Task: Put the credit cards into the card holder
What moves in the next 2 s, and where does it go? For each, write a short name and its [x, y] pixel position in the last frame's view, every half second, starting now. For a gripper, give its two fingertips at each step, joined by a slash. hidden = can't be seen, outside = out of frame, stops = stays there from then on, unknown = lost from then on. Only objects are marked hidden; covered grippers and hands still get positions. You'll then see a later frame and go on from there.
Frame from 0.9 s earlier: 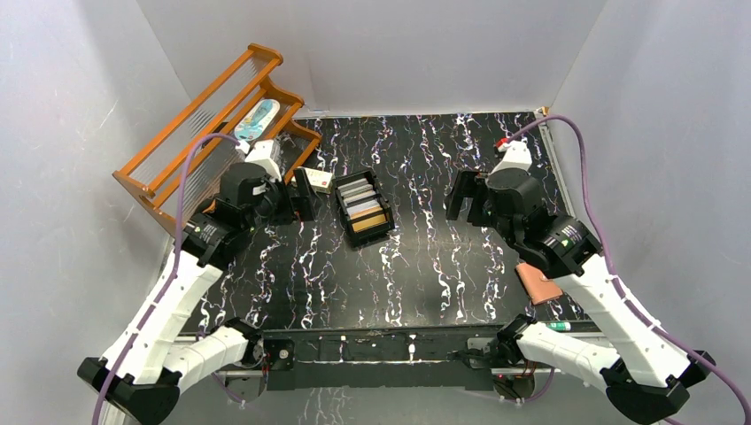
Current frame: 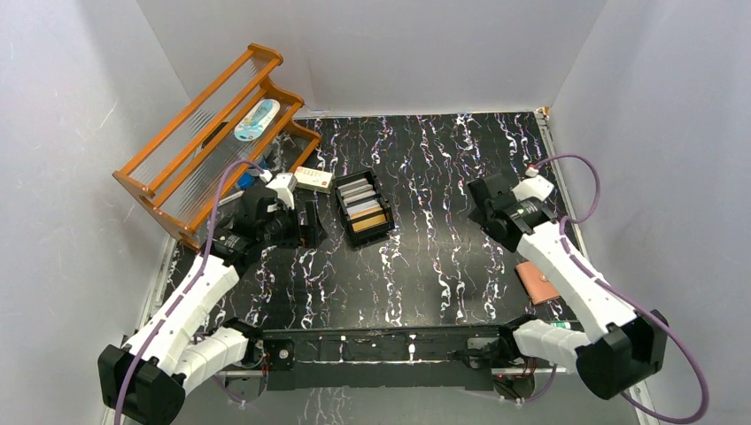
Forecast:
robot's right gripper: [485, 217]/[509, 237] [540, 244]/[557, 271] [544, 262]/[554, 283] [542, 267]/[550, 284] [541, 267]/[541, 267]

